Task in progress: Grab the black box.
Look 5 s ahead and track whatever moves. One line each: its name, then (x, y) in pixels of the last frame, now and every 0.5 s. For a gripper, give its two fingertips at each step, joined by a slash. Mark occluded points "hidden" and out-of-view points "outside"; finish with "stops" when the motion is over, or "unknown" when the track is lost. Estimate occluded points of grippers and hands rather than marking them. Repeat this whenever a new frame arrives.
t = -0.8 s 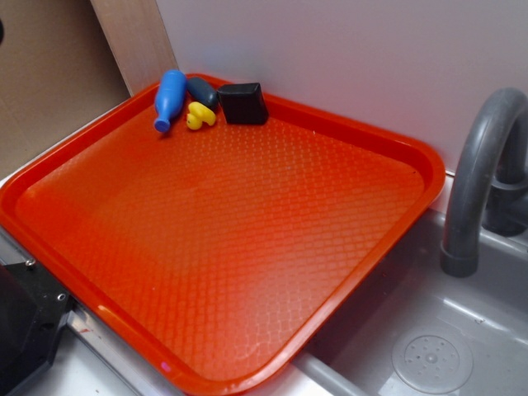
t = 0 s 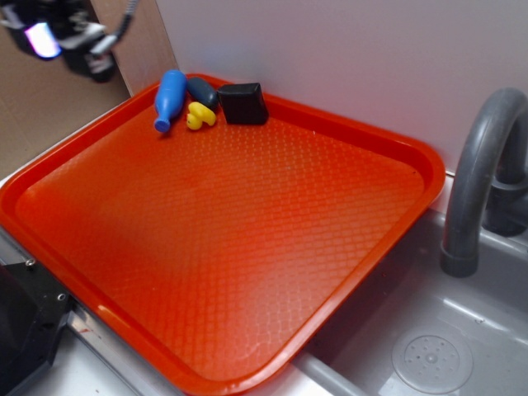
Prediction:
black box: (243, 103) (243, 103) (243, 103) (243, 103) (243, 103) (243, 103) (244, 103) (244, 104) (244, 104) (244, 104) (232, 99)
robot's right gripper: (78, 53)/(119, 70) (156, 64)/(202, 75) (134, 48)/(178, 62) (155, 61)/(187, 81) (232, 61)/(246, 86) (251, 76)/(250, 105) (267, 82)/(260, 118) (268, 81)/(261, 117) (268, 72)/(261, 108) (273, 59)/(268, 101) (281, 83)/(275, 124)

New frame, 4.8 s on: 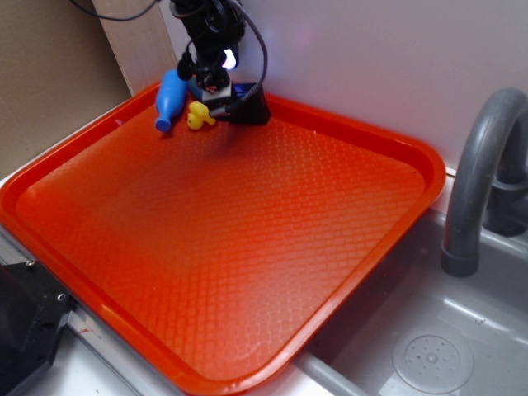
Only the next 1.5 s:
black box: (244, 104) (214, 93) (183, 82) (158, 73)
robot's right gripper: (278, 67)/(272, 110) (286, 103)/(281, 133) (277, 119)/(271, 145) (155, 62)/(159, 85)

